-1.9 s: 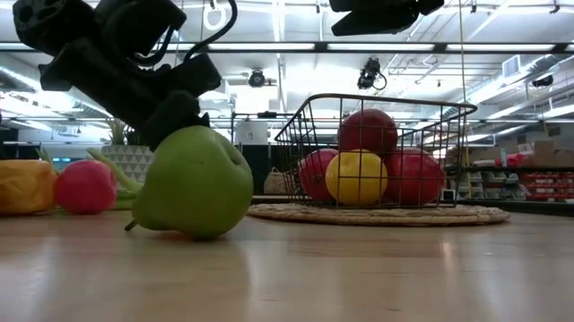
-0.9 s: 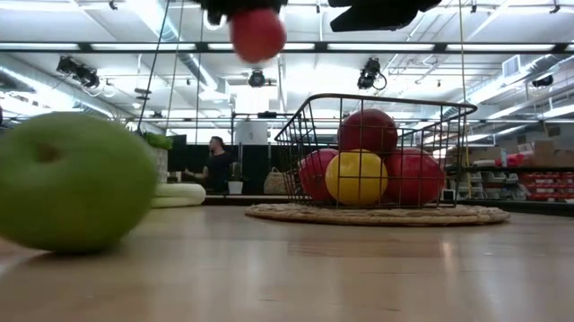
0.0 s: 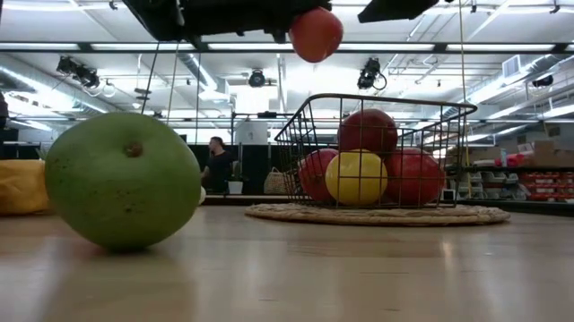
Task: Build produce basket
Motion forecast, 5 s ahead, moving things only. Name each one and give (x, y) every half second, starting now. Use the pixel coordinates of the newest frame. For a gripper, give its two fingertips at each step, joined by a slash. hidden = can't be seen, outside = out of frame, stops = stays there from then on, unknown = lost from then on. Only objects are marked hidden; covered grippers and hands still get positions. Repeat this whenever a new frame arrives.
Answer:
green pear: (123, 181) (52, 182) (71, 182) (93, 181) (39, 182) (73, 181) (55, 180) (75, 180) (148, 181) (166, 145) (201, 98)
red-orange pomegranate: (316, 34) (338, 127) (345, 160) stops
robot's left gripper: (333, 4)/outside outside outside (264, 59)/(264, 47) (178, 71)/(164, 50) (59, 52)/(25, 13) (37, 138)/(6, 109) (16, 169)/outside (23, 170)/outside (57, 204)/(31, 199) (56, 203)/(30, 197)
robot's right gripper: (362, 19)/(389, 5) (359, 34)/(384, 18) (358, 29)/(382, 17) outside/(335, 12) outside/(290, 32) outside/(206, 28) (32, 57)/(129, 93) (51, 91)/(135, 123) (84, 151)/(154, 161) (117, 174)/(176, 167) (137, 46)/(186, 56)

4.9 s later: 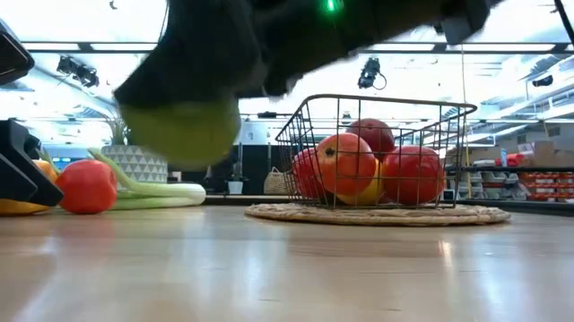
green pear: (180, 116) (282, 26) (337, 79) (327, 113) (320, 134) stops
round maroon fruit: (369, 142) (369, 142) (369, 142) (376, 143) (381, 143) stops
robot's left gripper: (57, 203)/(30, 197) (80, 181)/(64, 174) (84, 206)/(70, 202) (86, 209)/(73, 205) (107, 155)/(95, 146) (131, 78)/(116, 69) (142, 102)/(143, 102) (115, 140)/(111, 141) (85, 154)/(89, 155) (86, 173)/(93, 173) (93, 168)/(100, 168)
robot's right gripper: (129, 97)/(181, 98) (251, 27)/(273, 14) (311, 76)/(336, 76) (314, 87)/(337, 87) (301, 75)/(328, 83) (278, 30)/(300, 58) (281, 16)/(300, 49) (288, 12)/(305, 46) (298, 49)/(312, 77) stops

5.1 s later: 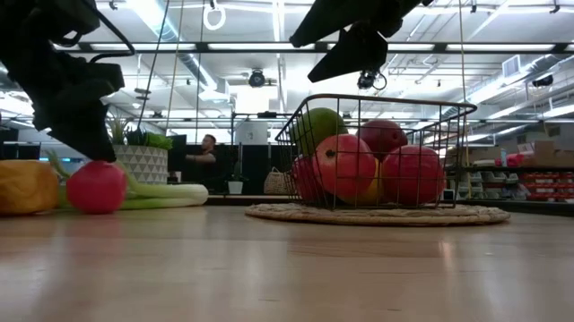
bright red apple: (96, 187) (100, 187) (97, 187) (95, 187) (96, 187) (115, 171) (188, 78) (254, 31) (335, 42) (365, 52) (354, 77)
robot's left gripper: (101, 165)/(109, 164) (105, 163)/(112, 163) (101, 164)/(113, 164) (97, 166)/(100, 169) (89, 188)/(101, 194) (105, 181)/(119, 180) (200, 67)/(204, 35) (247, 44)/(250, 3) (327, 61)/(343, 30) (355, 66)/(376, 39) (349, 77)/(368, 54)
robot's right gripper: (296, 46)/(311, 79) (296, 46)/(311, 79) (296, 46)/(311, 79) (297, 45)/(312, 78) (299, 40)/(312, 76) (299, 40)/(313, 76) outside/(324, 30) outside/(343, 0) outside/(356, 12) (356, 23)/(369, 43) (373, 61)/(386, 71)

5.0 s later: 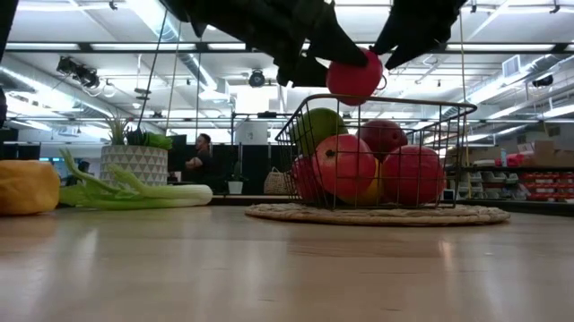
red-orange pomegranate: (344, 165) (344, 165) (344, 165) (345, 167) (347, 170) (348, 174) stops
bright red apple: (354, 77) (352, 78) (350, 87) (355, 101) (364, 114) (373, 127) (377, 132) stops
robot's left gripper: (349, 77)/(368, 54) (342, 86)/(360, 66) (343, 85)/(361, 65) (348, 71)/(366, 49) (331, 68)/(344, 44) (262, 35)/(269, 16) (194, 69)/(196, 47) (105, 115)/(87, 90) (17, 145)/outside outside outside
robot's right gripper: (373, 61)/(386, 71) (395, 58)/(410, 70) (338, 40)/(358, 59) (379, 114)/(395, 111) (383, 47)/(399, 66) outside/(368, 27) outside/(279, 20) (210, 20)/(233, 68) outside/(233, 54) outside/(233, 57) outside/(235, 51)

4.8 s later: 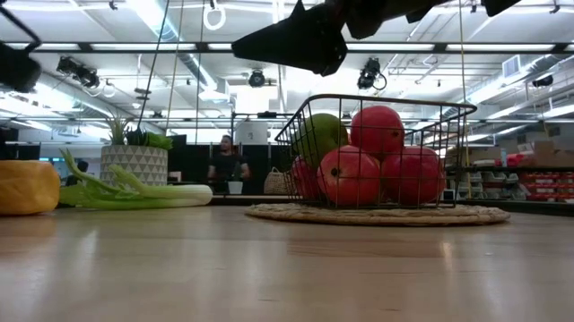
large dark red apple: hidden hidden (2, 182) (21, 165) (114, 81) (285, 14) (352, 29) (364, 51) (359, 72) (352, 91) (346, 110)
robot's left gripper: outside outside outside outside (119, 92)/(101, 80) (281, 33)/(287, 12) (344, 50)/(359, 35) (351, 64)/(362, 59) (344, 56)/(360, 55) (266, 72)/(271, 63) (88, 77)/(42, 40)
robot's right gripper: outside/(235, 53) outside/(236, 52) outside/(237, 56) outside/(237, 56) outside outside outside (338, 41)/(356, 52) (370, 75)/(382, 77) (372, 46)/(382, 59) outside/(360, 21)

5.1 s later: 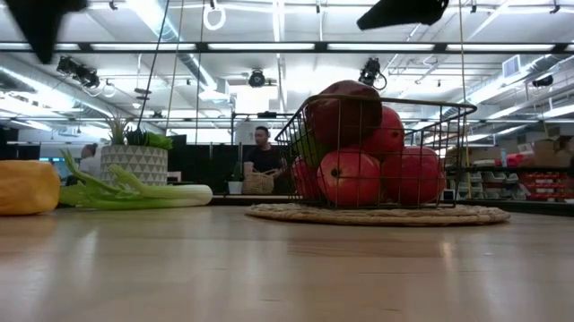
robot's left gripper: (44, 65)/outside outside outside outside outside outside outside outside outside (15, 168)/outside outside
robot's right gripper: outside/(359, 27) outside/(354, 36) outside/(359, 12) outside/(360, 12) outside/(361, 11) outside/(363, 13) outside/(363, 13) outside/(363, 13) outside/(364, 13) outside/(374, 8) outside/(379, 6)

